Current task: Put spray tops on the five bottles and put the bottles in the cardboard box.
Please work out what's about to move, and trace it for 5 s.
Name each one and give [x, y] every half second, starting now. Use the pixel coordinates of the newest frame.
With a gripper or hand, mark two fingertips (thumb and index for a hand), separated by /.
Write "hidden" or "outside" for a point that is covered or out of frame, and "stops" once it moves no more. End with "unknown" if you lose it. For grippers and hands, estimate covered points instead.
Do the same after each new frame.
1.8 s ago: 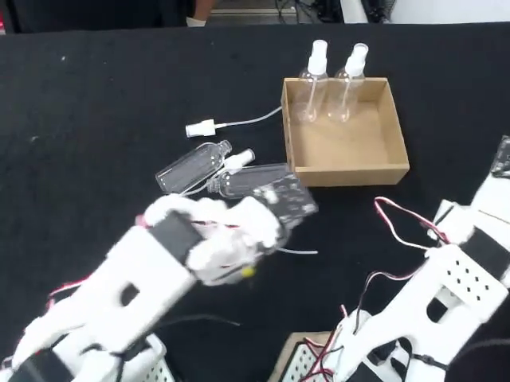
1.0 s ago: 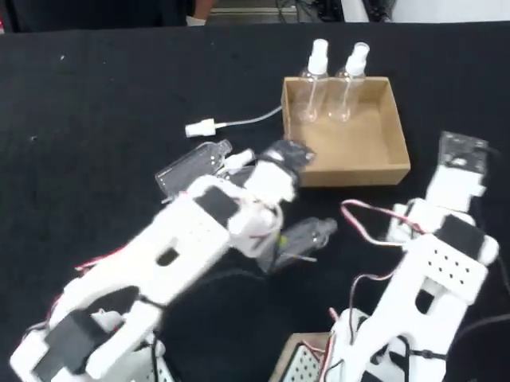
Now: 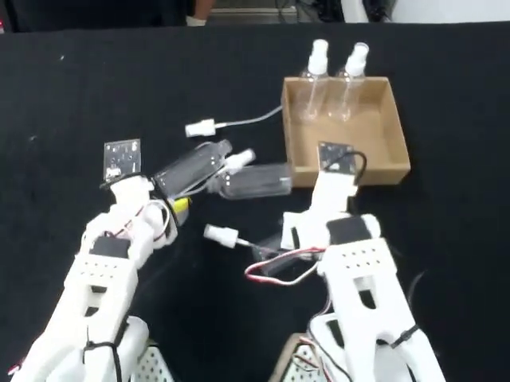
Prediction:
clear plastic bottle: [288, 247] [286, 251] [284, 255] [307, 258] [312, 261] [314, 259] [391, 238] [433, 232] [429, 232] [428, 231] [425, 224]
left gripper: [153, 201]/[190, 201] [153, 200]/[190, 201] [153, 200]/[190, 200] [153, 200]/[190, 200] [153, 200]/[190, 200] [153, 200]/[190, 200] [153, 201]/[190, 201] [153, 201]/[190, 201] [153, 201]/[190, 201] [153, 201]/[190, 201] [166, 204]/[203, 206]
right gripper: [283, 237]/[327, 231] [276, 246]/[317, 236] [269, 255]/[307, 240] [290, 266]/[324, 247] [296, 267]/[326, 249] [299, 267]/[328, 248] [378, 244]/[409, 231] [419, 239]/[452, 228] [415, 240]/[447, 229] [414, 238]/[445, 228] [411, 229]/[442, 221]

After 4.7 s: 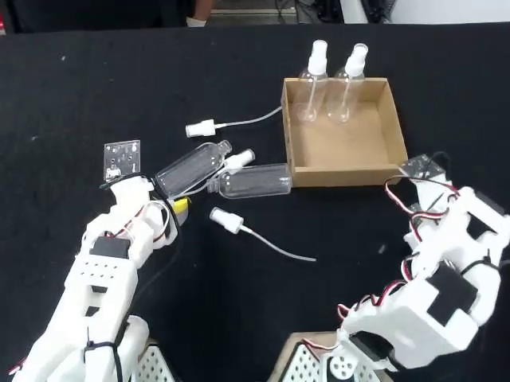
clear plastic bottle: [429, 231] [423, 219] [417, 208] [411, 204] [408, 207] [404, 210] [399, 214] [394, 214] [393, 213] [377, 206] [336, 187]
white spray top with tube: [250, 233] [250, 233] [250, 233] [250, 233] [250, 235] [230, 248] [192, 261] [166, 263] [167, 263] [161, 251] [146, 223]
left gripper: [153, 201]/[190, 201] [174, 206]/[211, 209] [195, 210]/[233, 217] [212, 210]/[251, 215] [217, 217]/[255, 206] [208, 224]/[237, 214] [181, 226]/[203, 225] [150, 228]/[174, 225] [145, 234]/[170, 229] [143, 225]/[167, 221] [135, 190]/[159, 187]
right gripper: [414, 237]/[445, 227] [408, 224]/[440, 217] [402, 211]/[436, 207] [396, 208]/[431, 203] [393, 211]/[428, 205] [389, 214]/[424, 208] [384, 217]/[419, 210] [379, 217]/[414, 209] [378, 216]/[413, 208] [361, 209]/[396, 200] [318, 190]/[355, 180]

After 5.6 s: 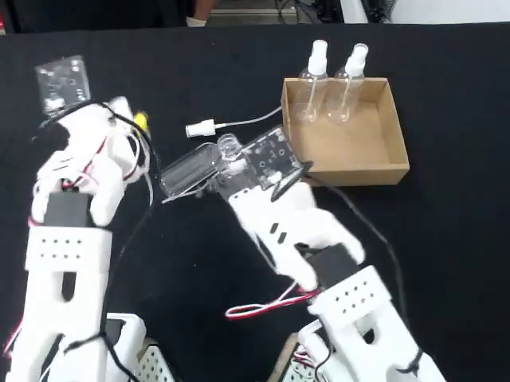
clear plastic bottle: [237, 174] [237, 174] [233, 176] [233, 176] [237, 174] [252, 167] [252, 167] [252, 167] [263, 165] [343, 159] [488, 169]
white spray top with tube: [132, 138] [165, 78] [194, 76] [186, 83] [207, 92] [227, 108] [249, 135] [250, 135] [262, 133] [346, 128] [500, 142]
left gripper: [116, 108]/[143, 113] [140, 51]/[175, 45] [170, 50]/[206, 45] [159, 59]/[197, 53] [184, 64]/[217, 59] [210, 83]/[241, 84] [226, 95]/[273, 99] [191, 104]/[237, 101] [146, 116]/[191, 112] [122, 184]/[157, 178] [131, 190]/[165, 183]
right gripper: [215, 178]/[254, 160] [212, 174]/[253, 154] [209, 177]/[249, 158] [209, 177]/[249, 158] [212, 175]/[252, 157] [226, 166]/[268, 152] [226, 166]/[268, 152] [226, 166]/[268, 152] [238, 164]/[280, 152] [318, 156]/[362, 155] [460, 157]/[500, 175]

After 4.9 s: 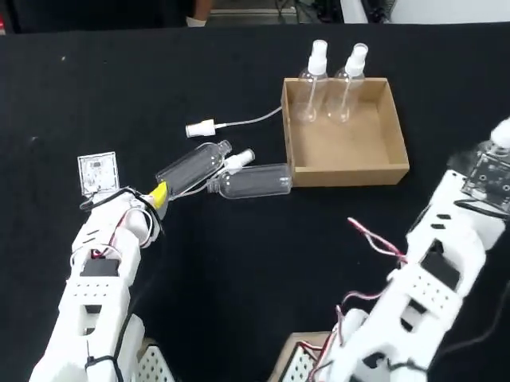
clear plastic bottle: [486, 166] [494, 184] [500, 199] [499, 202] [498, 210] [498, 210] [497, 211] [497, 211] [496, 210] hidden hidden
white spray top with tube: [500, 142] hidden hidden hidden [508, 201] [508, 201] [508, 201] [508, 201] hidden hidden hidden
right gripper: [457, 154]/[499, 171] [472, 167]/[505, 191] [482, 177]/[508, 207] [481, 180]/[508, 211] [486, 187]/[508, 223] [487, 188]/[508, 226] [481, 195]/[508, 227] [475, 202]/[507, 227] [472, 200]/[506, 225] [475, 199]/[505, 224] [476, 198]/[504, 222]

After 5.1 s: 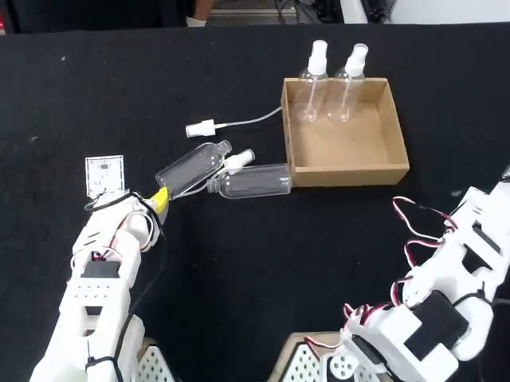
clear plastic bottle: hidden hidden [445, 112] [408, 103] [388, 99] [381, 104] stops
white spray top with tube: hidden hidden [465, 92] [428, 83] [404, 81] [394, 85] [390, 86] [388, 84] [390, 84] [392, 83] [394, 82]
right gripper: [476, 197]/[504, 222] [481, 181]/[508, 205] [422, 109]/[457, 123] [389, 100]/[423, 112] [371, 97]/[404, 108] [363, 99]/[397, 111] [355, 98]/[393, 111] [351, 97]/[392, 110] stops
human hand: outside outside outside outside outside [441, 372]/[437, 380] [432, 366]/[424, 376] [423, 365]/[420, 376] [419, 369]/[422, 379] [434, 369]/[418, 377] [477, 363]/[412, 369]

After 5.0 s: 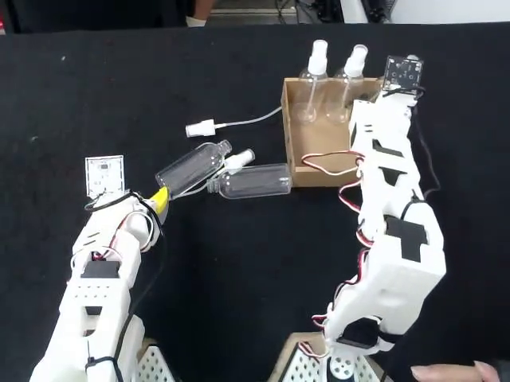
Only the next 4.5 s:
right gripper: [348, 99]/[391, 111] [349, 100]/[392, 111] [350, 100]/[393, 111] [351, 107]/[392, 116] [354, 110]/[395, 119] [361, 113]/[402, 122] [363, 120]/[403, 129] [362, 133]/[400, 140] [361, 142]/[398, 147] [365, 135]/[399, 142]

